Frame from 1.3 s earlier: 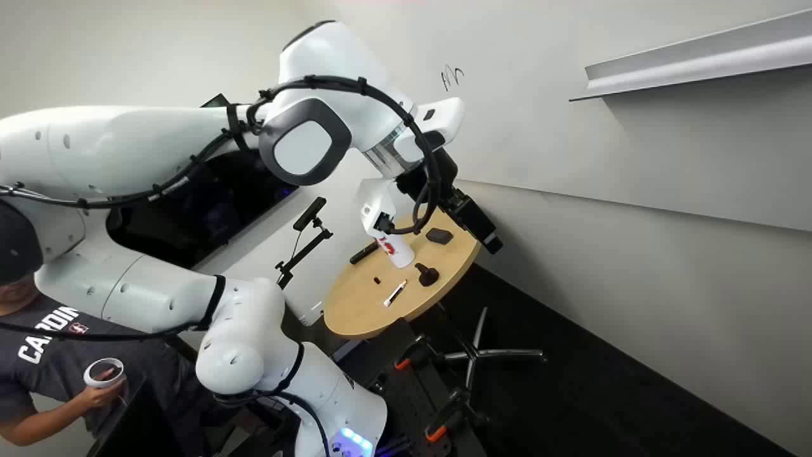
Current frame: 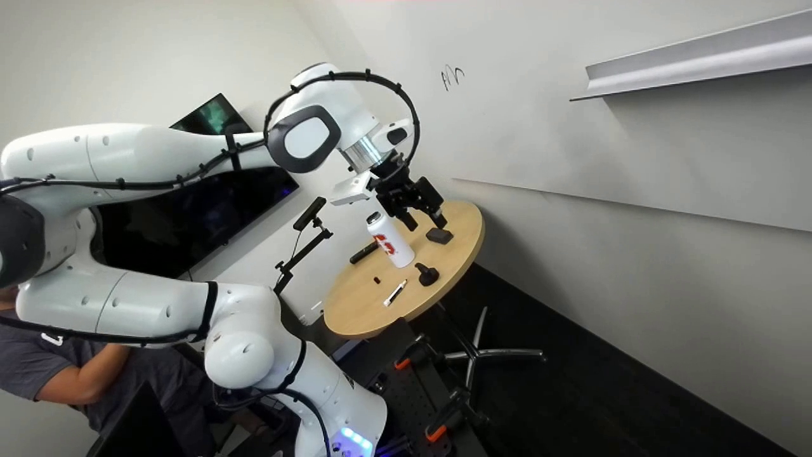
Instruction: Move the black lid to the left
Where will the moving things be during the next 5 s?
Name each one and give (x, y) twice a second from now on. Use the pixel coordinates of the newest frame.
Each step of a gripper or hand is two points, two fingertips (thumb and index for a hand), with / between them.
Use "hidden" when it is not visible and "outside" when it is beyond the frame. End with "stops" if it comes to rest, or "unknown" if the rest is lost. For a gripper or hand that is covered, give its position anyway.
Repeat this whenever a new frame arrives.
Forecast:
black lid: (428, 274) (428, 274) (428, 274) (428, 274) (428, 274) (428, 274) (428, 274) (427, 274) (424, 276) (421, 277) (404, 283)
human hand with controller: outside outside (128, 361)/(140, 363) (160, 352)/(170, 355) (101, 324)/(110, 323) (101, 333)/(111, 332) (111, 347)/(122, 348) (119, 359)/(131, 360) (120, 357)/(131, 357) (106, 350)/(118, 350) (55, 335)/(69, 333)
gripper: (444, 225)/(417, 228) (412, 220)/(386, 232) (406, 217)/(380, 233) (384, 219)/(363, 240) (392, 223)/(373, 243) (397, 225)/(379, 245) (415, 241)/(397, 260) (427, 259)/(408, 277) (424, 268)/(411, 281) (420, 272)/(417, 276) (404, 280)/(402, 282)

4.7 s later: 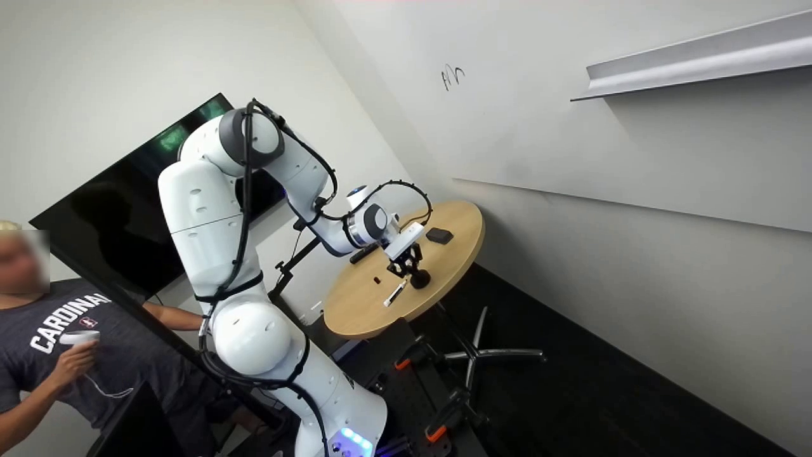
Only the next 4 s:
black lid: (419, 277) (391, 289) (355, 300) (349, 299) (343, 297) (344, 300) stops
human hand with controller: (85, 341)/(98, 341) (30, 332)/(45, 329) (10, 362)/(23, 362) (34, 355)/(47, 355) (58, 349)/(70, 349) (59, 344)/(72, 348) (48, 341)/(62, 350) outside outside
gripper: (417, 274)/(415, 276) (390, 285)/(388, 287) (354, 296)/(352, 299) (352, 296)/(350, 298) (337, 295)/(336, 297) (344, 298)/(343, 300) (346, 301)/(343, 305) (344, 289)/(334, 303) (343, 270)/(330, 288)

